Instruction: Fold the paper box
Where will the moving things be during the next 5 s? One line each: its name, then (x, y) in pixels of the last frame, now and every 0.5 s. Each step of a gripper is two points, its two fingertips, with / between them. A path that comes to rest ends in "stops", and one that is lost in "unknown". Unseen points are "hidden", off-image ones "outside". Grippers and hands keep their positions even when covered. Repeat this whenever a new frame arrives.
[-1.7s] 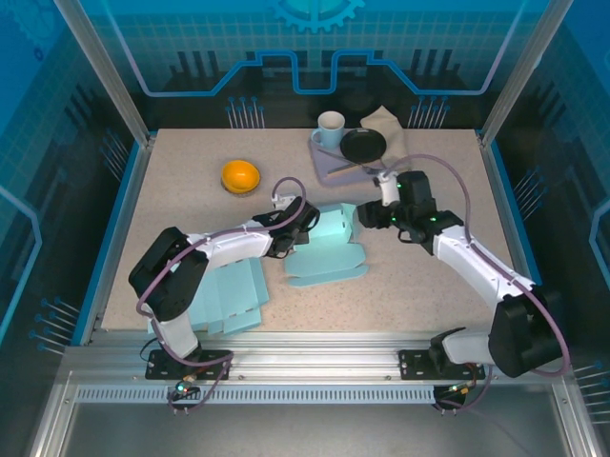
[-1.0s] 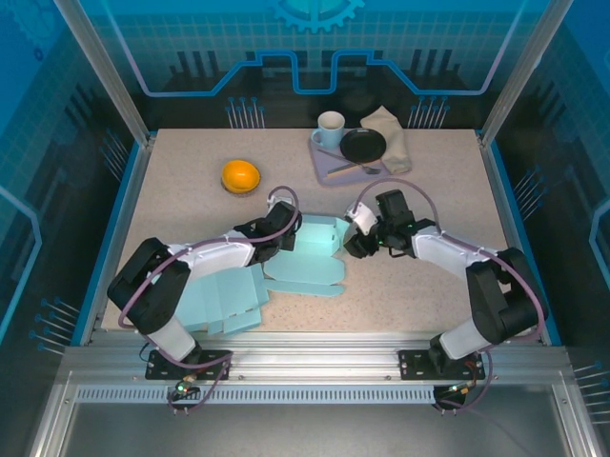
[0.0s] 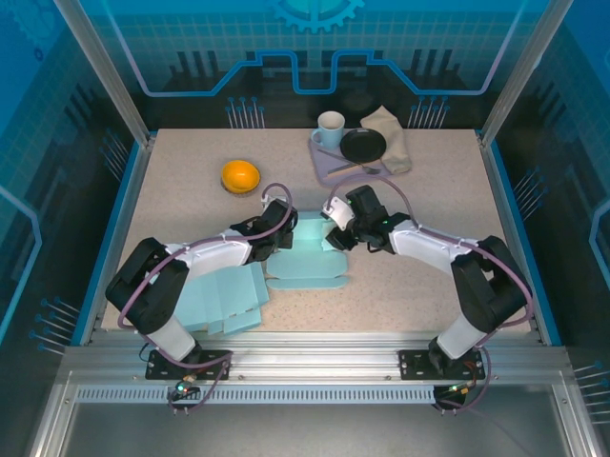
light blue paper box: (307, 249) (313, 246) (316, 245) (316, 246) (322, 244) (322, 244) (317, 245) (319, 244) (317, 244) (307, 242) (306, 242)
robot's right gripper: (330, 235)/(338, 226) (329, 219)/(332, 217) (339, 216)/(343, 215) (332, 226)/(345, 222) (338, 221)/(347, 219) (336, 227)/(351, 224) (330, 226)/(344, 222) (335, 226)/(345, 223) (336, 229)/(352, 226) (324, 236)/(343, 232) (322, 230)/(342, 225)

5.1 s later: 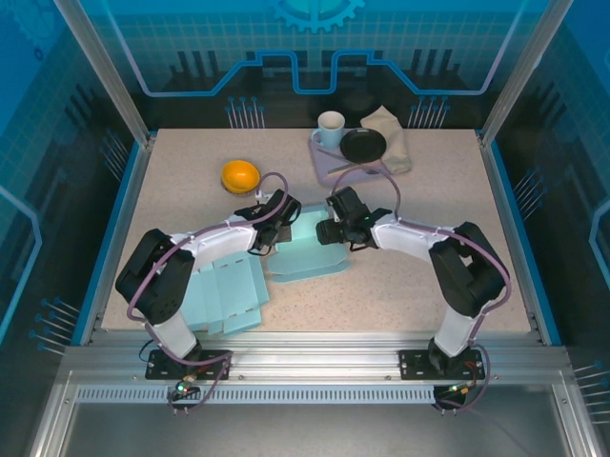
light blue paper box: (306, 242) (307, 242) (319, 241) (325, 241) (317, 240) (306, 239) (300, 238) stops
robot's left gripper: (272, 230)/(274, 230) (272, 229)/(274, 229) (283, 226)/(286, 226) (290, 226)/(293, 226) (290, 226)/(292, 225) (267, 225)/(269, 225) (265, 225)/(267, 225) (265, 225)/(268, 225) (271, 224)/(273, 223) (273, 225)/(275, 224) (264, 225)/(266, 225)
robot's right gripper: (324, 232)/(344, 228) (326, 227)/(340, 224) (342, 223)/(352, 222) (352, 225)/(357, 225) (348, 225)/(362, 225) (334, 214)/(354, 211) (323, 213)/(341, 208) (319, 211)/(330, 208) (326, 206)/(331, 205) (327, 213)/(345, 212) (326, 202)/(346, 201)

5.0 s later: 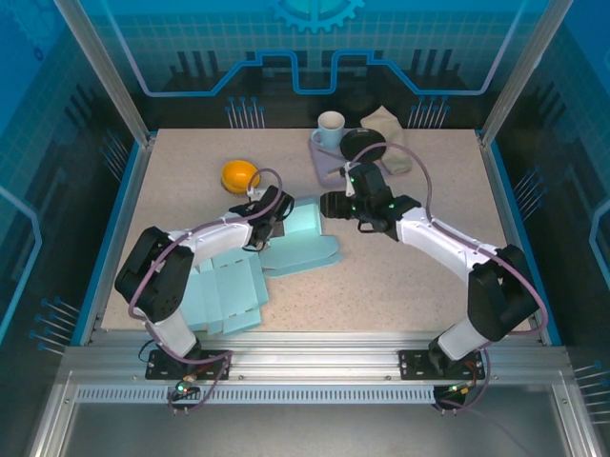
light blue paper box: (297, 237) (301, 244) (305, 250) (308, 255) (308, 255) (311, 253) (333, 242) (347, 239) (348, 240) (349, 241) (339, 243)
robot's left gripper: (263, 225)/(266, 225) (276, 226)/(279, 227) (276, 227)/(286, 229) (266, 220)/(284, 220) (280, 224)/(289, 223) (273, 226)/(289, 222) (262, 261)/(283, 253) (275, 249)/(294, 240) (303, 239)/(326, 240) (326, 220)/(346, 229) (321, 221)/(321, 222)
robot's right gripper: (325, 202)/(346, 201) (326, 206)/(342, 207) (327, 222)/(339, 221) (336, 224)/(349, 223) (337, 225)/(349, 224) (344, 225)/(357, 224) (366, 228)/(379, 230) (367, 243)/(380, 245) (386, 200)/(402, 202) (398, 204)/(414, 207) (376, 189)/(392, 183)

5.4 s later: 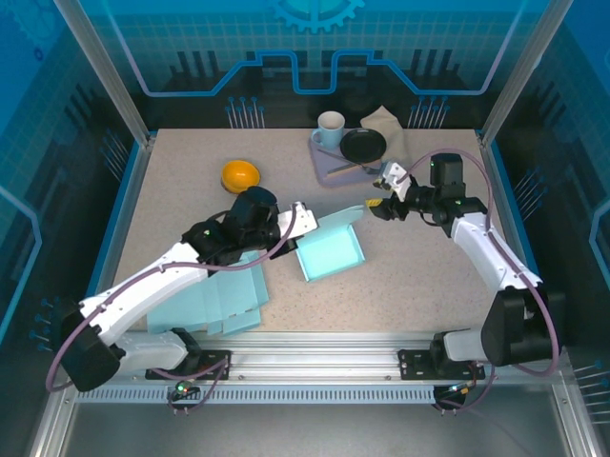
light blue paper box: (329, 245) (317, 245) (320, 249) (322, 252) (322, 256) (319, 258) (305, 251) (306, 242) (307, 236) (311, 240) (315, 249)
robot's left gripper: (302, 228)/(302, 228) (296, 227)/(296, 227) (297, 231)/(298, 232) (298, 234)/(298, 234) (298, 237)/(298, 238) (296, 239)/(297, 240) (296, 208)/(305, 228) (229, 164)/(260, 159) (262, 199)/(286, 184) (280, 212)/(302, 200) (277, 237)/(296, 219)
robot's right gripper: (367, 202)/(374, 185) (354, 224)/(357, 206) (343, 235)/(345, 218) (343, 236)/(344, 228) (342, 239)/(342, 231) (341, 238)/(341, 237) (335, 234)/(335, 234) (337, 227)/(337, 227) stops

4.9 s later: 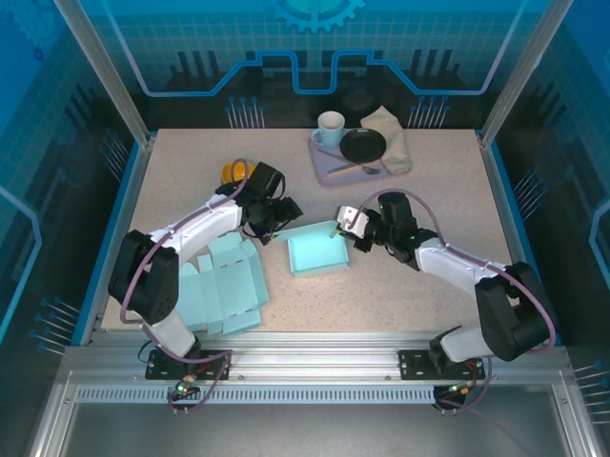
light blue paper box: (315, 248) (313, 251) (312, 253) (311, 253) (309, 237) (303, 238) (299, 241) (301, 237) (301, 237) (303, 239) (307, 241)
robot's left gripper: (277, 235)/(297, 219) (276, 240)/(290, 218) (283, 238)/(291, 222) (282, 235)/(295, 215) (265, 212)/(282, 193) (262, 206)/(280, 190) (270, 206)/(287, 191) (272, 208)/(289, 194) (252, 187)/(276, 169) (271, 200)/(293, 182) (284, 213)/(303, 192)
robot's right gripper: (338, 226)/(338, 226) (337, 234)/(337, 233) (333, 243)/(333, 243) (333, 243)/(333, 241) (342, 231)/(346, 214) (339, 233)/(342, 211) (325, 245)/(326, 224) (322, 228)/(322, 227) stops

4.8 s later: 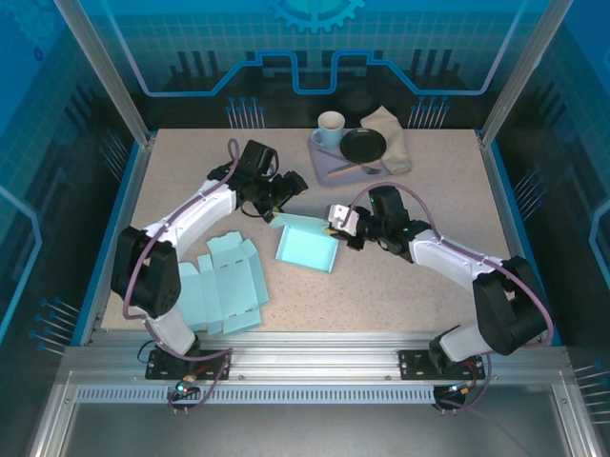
light blue paper box: (307, 242) (307, 240) (309, 239) (312, 240) (311, 246) (309, 252) (313, 256) stops
robot's left gripper: (284, 212)/(304, 193) (275, 207)/(298, 186) (274, 213)/(298, 195) (289, 219)/(311, 200) (289, 225)/(302, 215) (287, 241)/(301, 233) (287, 251)/(306, 241) (283, 256)/(304, 245) (279, 263)/(303, 248) stops
robot's right gripper: (328, 227)/(328, 227) (325, 227)/(325, 226) (330, 227)/(330, 226) (332, 228)/(332, 227) (331, 231)/(331, 231) (330, 256)/(330, 245) (338, 271)/(339, 250) (350, 280)/(351, 255) (339, 247)/(355, 233) (342, 247)/(363, 241) (342, 244)/(364, 240)

